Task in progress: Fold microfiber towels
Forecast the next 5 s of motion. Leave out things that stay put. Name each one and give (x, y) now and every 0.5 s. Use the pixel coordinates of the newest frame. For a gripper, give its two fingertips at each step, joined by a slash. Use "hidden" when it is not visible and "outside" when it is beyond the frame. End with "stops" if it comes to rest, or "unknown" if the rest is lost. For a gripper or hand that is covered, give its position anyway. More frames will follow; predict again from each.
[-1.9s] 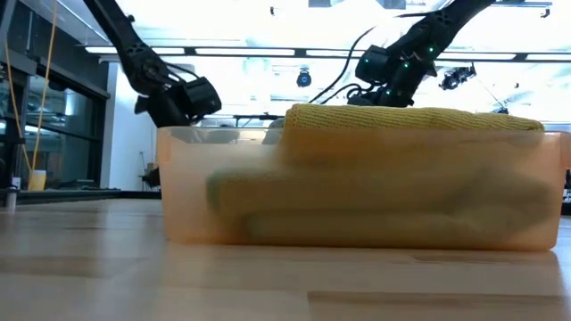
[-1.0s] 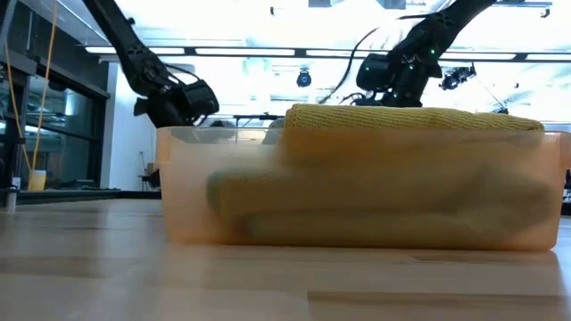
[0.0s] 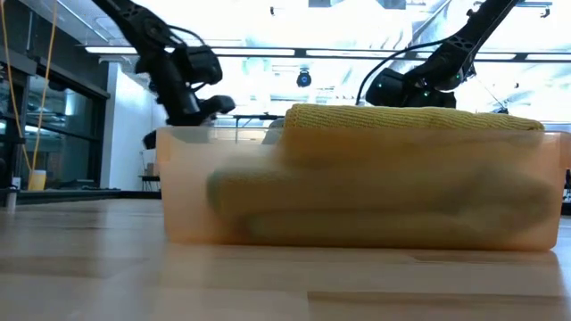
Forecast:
robot's left gripper: (205, 166)/(205, 166) (261, 163)/(261, 163) (234, 174)/(234, 174) (231, 163)/(231, 163) (237, 161)/(237, 161) (251, 155)/(251, 155) (283, 138)/(283, 138) (309, 163)/(309, 163) (325, 174)/(326, 172) (326, 172)/(334, 162) (322, 166)/(330, 150)
robot's right gripper: (359, 182)/(376, 194) (363, 190)/(382, 200) (372, 188)/(391, 197) (378, 205)/(400, 212) (376, 207)/(377, 208) (369, 209)/(369, 209) (362, 213)/(362, 213) (359, 211)/(359, 211) (357, 210)/(357, 210) stops

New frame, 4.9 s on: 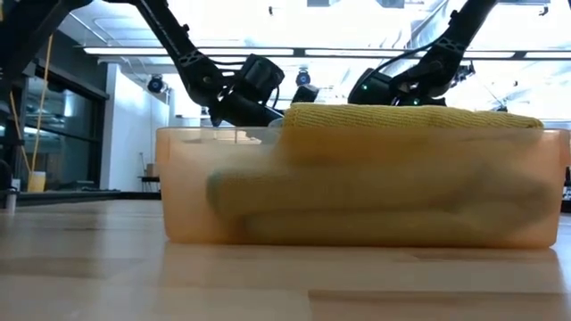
yellow microfiber towel: hidden hidden hidden hidden hidden hidden hidden hidden hidden (308, 64) (309, 116)
robot's left gripper: (327, 168)/(336, 153) (293, 143)/(300, 132) (260, 114)/(265, 102) (249, 118)/(256, 106) (250, 118)/(256, 106) (248, 118)/(254, 106) (241, 94)/(247, 82) (241, 95)/(247, 82) (244, 91)/(248, 77) (253, 80)/(255, 64) (264, 68)/(266, 47)
robot's right gripper: (355, 209)/(355, 209) (380, 195)/(380, 195) (379, 169)/(392, 183) (341, 174)/(362, 194) (321, 192)/(344, 209) (341, 204)/(343, 205) (349, 142)/(349, 142) (334, 76)/(334, 76) (318, 12)/(318, 12) outside (353, 99)/(353, 99)

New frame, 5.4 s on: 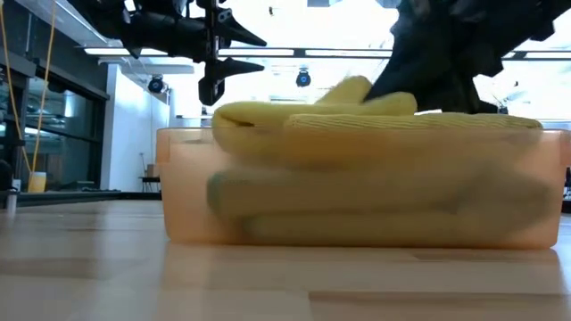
robot's left gripper: (265, 67)/(267, 46) (263, 72)/(266, 52) (261, 73)/(264, 55) outside outside (204, 29)/(204, 29) (180, 62)/(180, 62) (173, 93)/(173, 93) stops
robot's right gripper: (360, 116)/(361, 117) (372, 126)/(389, 148) (398, 67)/(411, 88) (386, 33)/(392, 49) (395, 56)/(395, 56) (394, 35)/(394, 35) (401, 36)/(401, 36) (425, 35)/(425, 35) (449, 46)/(449, 46) (444, 82)/(444, 82) (439, 95)/(439, 95)

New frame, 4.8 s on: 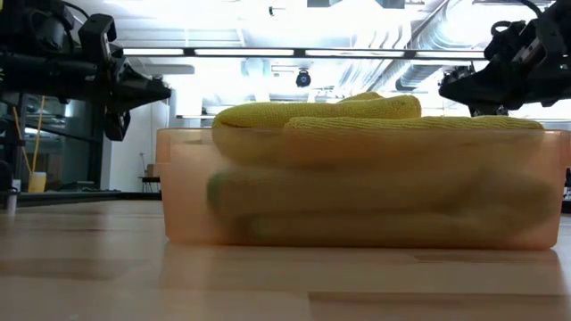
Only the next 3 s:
robot's left gripper: (172, 95)/(172, 95) (169, 92)/(169, 92) (143, 66)/(143, 66) (120, 48)/(120, 48) (127, 56)/(127, 56) stops

